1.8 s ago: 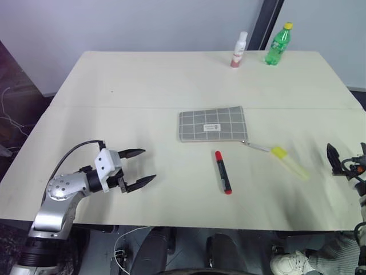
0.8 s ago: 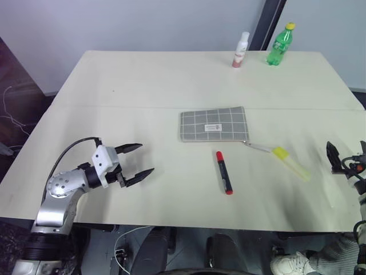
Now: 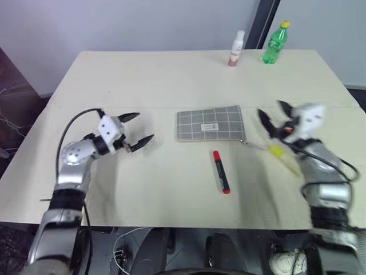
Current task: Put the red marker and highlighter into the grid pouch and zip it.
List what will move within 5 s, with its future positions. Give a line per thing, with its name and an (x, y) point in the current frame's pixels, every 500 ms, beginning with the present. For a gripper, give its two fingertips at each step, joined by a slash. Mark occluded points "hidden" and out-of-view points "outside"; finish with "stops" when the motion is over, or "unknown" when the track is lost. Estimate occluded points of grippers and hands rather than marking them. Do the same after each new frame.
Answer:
gray grid pouch: (210, 124) (213, 124) (214, 124) (213, 125) (208, 122) (213, 117) (218, 111) (218, 123) (216, 126) (213, 125) (211, 124)
left gripper: (140, 113)/(154, 135) (173, 119)/(178, 143) (187, 123)/(189, 138) (191, 126)/(190, 134) (184, 123)/(184, 128) (186, 118)/(185, 123) (189, 118)/(189, 122) (192, 120)/(192, 124) (190, 121)/(190, 125) (187, 121)/(187, 125) (185, 121)/(185, 125)
right gripper: (258, 109)/(278, 100) (226, 131)/(230, 121) (228, 132)/(232, 123) (232, 130)/(244, 118) (240, 148)/(261, 133) (242, 136)/(248, 132) (212, 125)/(215, 123) (192, 131)/(195, 128) (218, 144)/(226, 141) (254, 158)/(268, 154) (290, 172)/(311, 167)

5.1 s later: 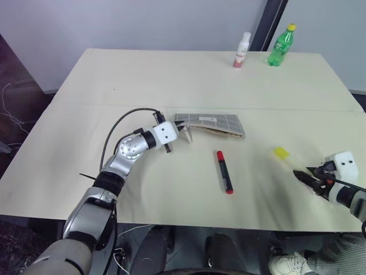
gray grid pouch: (211, 124) (218, 124) (221, 123) (222, 118) (225, 129) (224, 130) (224, 135) stops
red and black marker: (224, 172) (226, 172) (226, 172) (226, 172) (226, 172) (226, 172) (226, 172) (226, 172) (222, 172) (230, 159) (235, 156)
yellow highlighter: (292, 163) (247, 146) (242, 147) (240, 142) (240, 144) (228, 139) hidden hidden hidden hidden hidden
left gripper: (185, 121)/(185, 125) (190, 119)/(190, 125) (193, 119)/(193, 124) (196, 123)/(195, 128) (197, 127)/(197, 132) (201, 131)/(200, 136) (199, 130)/(198, 135) (196, 129)/(195, 135) (195, 129)/(194, 135) (195, 129)/(194, 135) (197, 131)/(196, 136)
right gripper: (293, 170)/(306, 167) (251, 157)/(260, 149) (246, 158)/(254, 150) (243, 151)/(252, 143) (244, 154)/(252, 144) (224, 144)/(232, 135) (226, 166)/(237, 149) (223, 183)/(239, 165) (214, 181)/(228, 168) (229, 165)/(236, 158) (237, 163)/(242, 156)

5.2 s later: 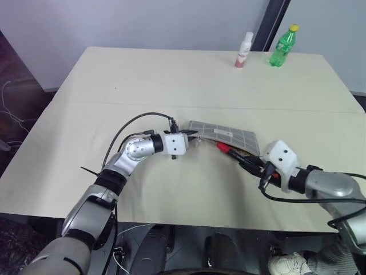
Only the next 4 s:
gray grid pouch: (225, 137) (226, 137) (227, 137) (231, 141) (233, 142) (232, 141) (232, 143) (229, 139) (221, 138)
red and black marker: (237, 156) (237, 147) (225, 142) hidden hidden hidden hidden hidden hidden
left gripper: (198, 132)/(197, 137) (200, 134)/(198, 139) (202, 133)/(201, 138) (206, 132)/(204, 138) (208, 132)/(206, 138) (207, 132)/(205, 137) (207, 134)/(204, 140) (202, 134)/(199, 140) (179, 121)/(185, 135)
right gripper: (238, 163)/(244, 156) (238, 152)/(242, 146) (222, 152)/(225, 138) (207, 165)/(216, 145) (198, 161)/(213, 148) (197, 147)/(205, 142) (201, 146)/(204, 143) (236, 153)/(238, 152) (261, 172)/(271, 162)

